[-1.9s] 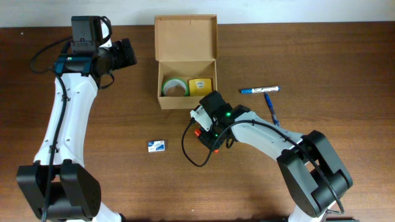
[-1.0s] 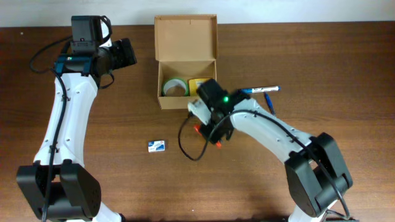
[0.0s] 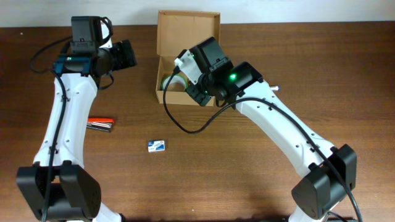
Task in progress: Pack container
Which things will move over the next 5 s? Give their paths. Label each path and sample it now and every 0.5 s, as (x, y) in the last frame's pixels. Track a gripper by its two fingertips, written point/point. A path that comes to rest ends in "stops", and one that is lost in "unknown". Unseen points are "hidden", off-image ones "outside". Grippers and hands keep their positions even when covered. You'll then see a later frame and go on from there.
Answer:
robot's left gripper: (108, 60)/(133, 53) (111, 61)/(137, 56) (105, 69)/(131, 64) (95, 97)/(116, 79) (93, 104)/(116, 79) (95, 117)/(109, 87) (98, 128)/(109, 101) (98, 135)/(110, 109) (96, 136)/(106, 110) (100, 139)/(109, 114) (101, 140)/(110, 115)
robot's right gripper: (194, 86)/(194, 86) (195, 95)/(213, 79) (197, 106)/(222, 84) (202, 113)/(228, 92) (208, 121)/(235, 101) stops

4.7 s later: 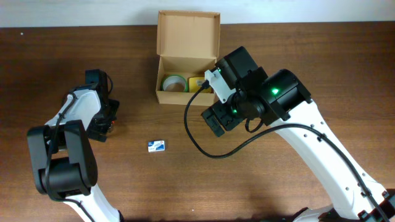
red and black stapler: (100, 125) hidden hidden hidden hidden (101, 123) hidden (170, 69) hidden (201, 74) hidden
robot's left gripper: (101, 140)/(110, 115) (101, 141)/(110, 116) (104, 134)/(109, 123) (106, 131)/(108, 126) (106, 135)/(108, 130) (114, 114)/(118, 109) (153, 73)/(160, 70) (168, 70)/(174, 72) (176, 64)/(180, 70) (184, 73)/(185, 79) (185, 79)/(185, 85)

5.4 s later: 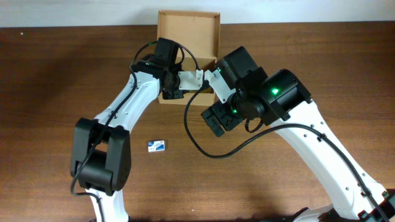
robot's left gripper: (184, 83)/(185, 90) (184, 80)/(185, 92) (184, 75)/(185, 95) (185, 50)/(190, 74) (180, 50)/(180, 50) (172, 69)/(172, 69) (151, 59)/(151, 59) (145, 58)/(145, 58) (145, 58)/(145, 58) (146, 55)/(146, 55) (146, 54)/(146, 54)
robot's right gripper: (208, 123)/(235, 102) (208, 123)/(235, 102) (208, 123)/(235, 102) (208, 123)/(235, 102) (207, 124)/(234, 103) (204, 122)/(231, 102) (208, 109)/(239, 94) (251, 83)/(284, 84) (264, 96)/(290, 96) (258, 107)/(280, 104) (258, 107)/(276, 104)

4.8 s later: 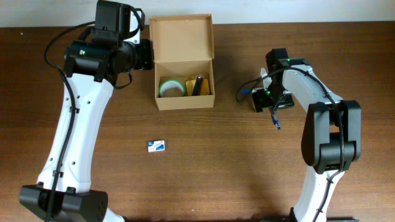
blue ballpoint pen: (272, 111) (272, 111) (272, 111) (271, 112) (267, 112) (255, 87) (222, 82) (195, 77) hidden hidden hidden
robot's left gripper: (146, 54)/(146, 54) (146, 54)/(146, 54) (146, 54)/(146, 54) (146, 54)/(146, 54) (141, 52)/(141, 52) (118, 49)/(118, 49) (96, 48)/(96, 48) (73, 47)/(73, 47) stops
robot's right gripper: (258, 111)/(277, 108) (258, 104)/(275, 102) (258, 105)/(274, 102) (262, 103)/(267, 102) (266, 109)/(266, 109) (240, 66)/(241, 66) (185, 67)/(185, 67) (180, 73)/(180, 73) (174, 77)/(174, 77) (173, 80)/(172, 69) (172, 84)/(172, 64)

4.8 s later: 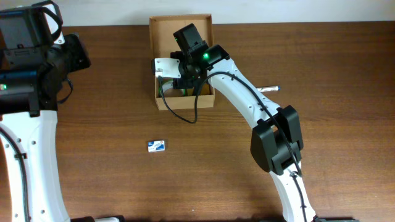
white marker with blue cap: (260, 89) (260, 89) (260, 89) (260, 89) (260, 89) (260, 89) (260, 89) (260, 89) (262, 85) (258, 69) (226, 66)
robot's left gripper: (73, 47)/(73, 47) (73, 47)/(73, 47) (73, 48)/(74, 48) (72, 48)/(75, 48) (63, 51)/(97, 43) (89, 43)/(125, 51) (93, 41)/(129, 53) (93, 41)/(129, 53) (93, 41)/(129, 53) (93, 41)/(130, 53) (88, 40)/(127, 51)
robot's right gripper: (173, 84)/(171, 65) (173, 78)/(176, 57) (207, 65)/(219, 52) (245, 48)/(273, 48) (257, 63)/(279, 79) (255, 75)/(271, 92) (252, 83)/(266, 99) (255, 88)/(260, 94) (257, 93)/(258, 93) (259, 70)/(259, 70) (221, 70)/(221, 70)

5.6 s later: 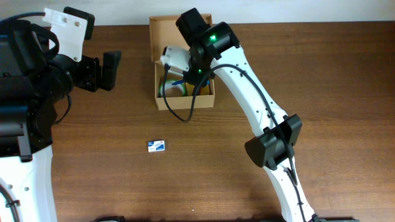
robot's left gripper: (77, 41)/(120, 54) (77, 41)/(120, 54) (77, 41)/(120, 54) (77, 42)/(120, 55) (77, 42)/(120, 55) (78, 46)/(121, 57) (86, 74)/(125, 79) (122, 109)/(153, 111) (139, 138)/(167, 138) (141, 148)/(169, 145) (142, 149)/(169, 144)
robot's right gripper: (190, 78)/(190, 77) (186, 77)/(186, 77) (187, 73)/(187, 72) (188, 75)/(186, 66) (186, 80)/(186, 71) (185, 74)/(193, 59) (196, 102)/(220, 78) (220, 117)/(249, 91) (239, 129)/(271, 100) stops

